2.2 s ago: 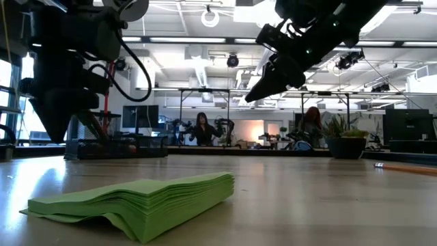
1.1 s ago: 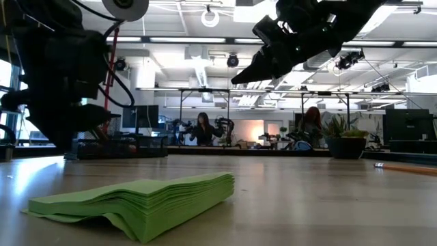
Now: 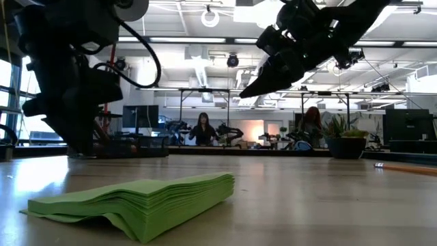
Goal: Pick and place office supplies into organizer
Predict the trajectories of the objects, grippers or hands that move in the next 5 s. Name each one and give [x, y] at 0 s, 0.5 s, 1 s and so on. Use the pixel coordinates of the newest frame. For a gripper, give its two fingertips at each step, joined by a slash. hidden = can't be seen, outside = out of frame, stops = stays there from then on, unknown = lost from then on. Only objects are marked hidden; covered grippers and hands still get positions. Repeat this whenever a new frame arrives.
robot's left gripper: [86, 155]/[89, 156] [108, 122]/[110, 123] [94, 118]/[97, 120] [91, 121]/[98, 126] [135, 102]/[143, 106] [181, 85]/[182, 83] [188, 89]/[185, 84] [181, 86]/[176, 81] [181, 87]/[177, 82] [179, 90]/[175, 85] [179, 91]/[175, 86]
robot's right gripper: [240, 97]/[240, 97] [238, 94]/[238, 94] [238, 94]/[238, 94] [238, 94]/[238, 94] [239, 92]/[238, 92] [273, 106]/[272, 106] [352, 84]/[336, 95] outside/[432, 145] outside outside outside

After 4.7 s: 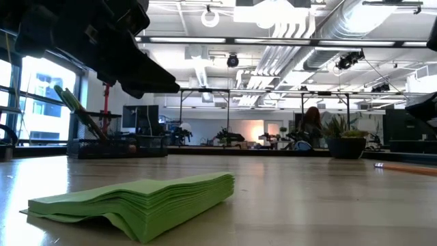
small blue eraser: hidden hidden [434, 191] [303, 148] [212, 166] [212, 166] [212, 166] [212, 166] [212, 166] [212, 166] hidden
robot's left gripper: [180, 90]/[176, 85] [178, 93]/[174, 88] [178, 93]/[174, 89] [177, 82]/[173, 76] [142, 49]/[137, 41] [138, 68]/[136, 60] [161, 14]/[161, 6] [157, 26]/[156, 19] [156, 27]/[156, 20] [156, 27]/[156, 20] [155, 30]/[154, 23]
robot's right gripper: outside outside outside [315, 151]/[311, 148] [219, 111]/[218, 110] [215, 144]/[217, 142] [205, 150]/[212, 152] [210, 149]/[216, 149] [201, 153]/[207, 153] [207, 167]/[213, 165] [217, 179]/[221, 175]

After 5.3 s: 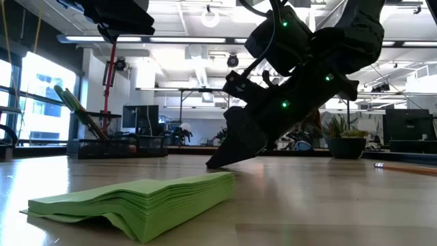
robot's left gripper: [154, 31]/[153, 24] [154, 31]/[153, 24] [154, 31]/[153, 24] [154, 30]/[153, 23] [134, 19]/[130, 10] [127, 10]/[124, 0] [127, 10]/[123, 0] [125, 14]/[121, 5] [127, 25]/[123, 16] [128, 25]/[124, 16] [130, 20]/[127, 10]
robot's right gripper: [219, 180]/[224, 176] [213, 177]/[217, 174] [206, 171]/[207, 169] [171, 133]/[173, 133] [134, 98]/[136, 98] [93, 111]/[96, 111] [107, 123]/[111, 123] [110, 131]/[118, 131] [216, 166]/[213, 164] [326, 143]/[323, 140] [401, 166]/[408, 164]

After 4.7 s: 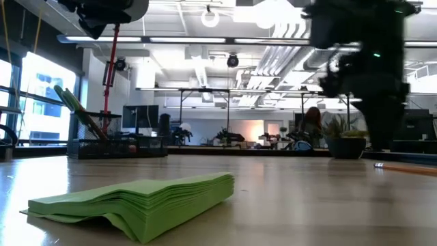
orange pencil: [418, 169] [418, 169] [391, 162] [305, 104] [231, 43] [209, 40] [204, 48] [204, 50] [206, 55] [208, 60] [149, 61]
robot's left gripper: [131, 19]/[127, 9] [130, 21]/[126, 11] [130, 21]/[127, 11] [131, 17]/[127, 8] outside outside [192, 1]/outside outside [210, 6]/[210, 1] [209, 12]/[209, 11] [163, 22]/[163, 22]
robot's right gripper: [376, 150]/[380, 148] [408, 171]/[414, 168] [402, 171]/[402, 171] [292, 108]/[292, 108] outside [200, 17]/[200, 17] [198, 7]/[198, 8] [198, 14]/[198, 15] [199, 19]/[199, 20] [201, 34]/[201, 36] [204, 43]/[203, 48]

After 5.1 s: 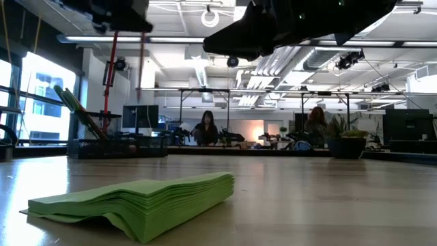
orange pencil: [141, 61] [112, 73] [103, 76] [95, 95] [91, 111] stops
robot's left gripper: [154, 26]/[154, 26] [120, 40]/[120, 40] [107, 46]/[107, 46] [105, 47]/[108, 47] [102, 49]/[110, 48] [134, 13]/[133, 7] [125, 24]/[115, 15] [138, 50]/[126, 44] [147, 54]/[138, 49] [153, 55]/[148, 47] [147, 67]/[143, 57]
robot's right gripper: [204, 43]/[203, 48] [203, 48]/[204, 53] [204, 51]/[205, 55] [204, 51]/[205, 55] [204, 51]/[205, 55] [206, 51]/[205, 57] [227, 51]/[220, 59] [248, 58]/[238, 65] [235, 48]/[227, 58] [199, 18]/[191, 39] [189, 119]/[179, 99]

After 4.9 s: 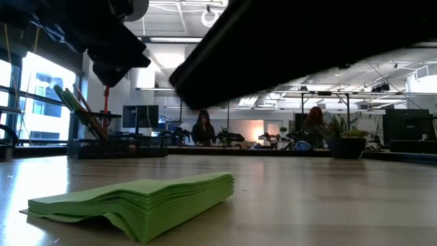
green sticky note pad: [137, 202] [133, 201] [129, 200] [126, 200] [124, 197] [117, 173] [106, 134] [135, 129] [134, 115] [137, 103] [150, 101]
robot's left gripper: [150, 65]/[146, 55] [130, 72]/[122, 58] [117, 62]/[108, 47] [119, 64]/[111, 49] [120, 64]/[112, 50] [120, 64]/[112, 50] [118, 65]/[110, 50] [80, 4]/outside outside outside outside
robot's right gripper: [190, 90]/[180, 83] [208, 190]/[184, 140] [203, 201]/[180, 157] [201, 222]/[183, 186] [165, 218]/[158, 187] [149, 191]/[149, 190] [125, 123]/[125, 123] [134, 82]/[134, 82] [131, 83]/[131, 83] [132, 80]/[132, 80] [146, 84]/[146, 84]

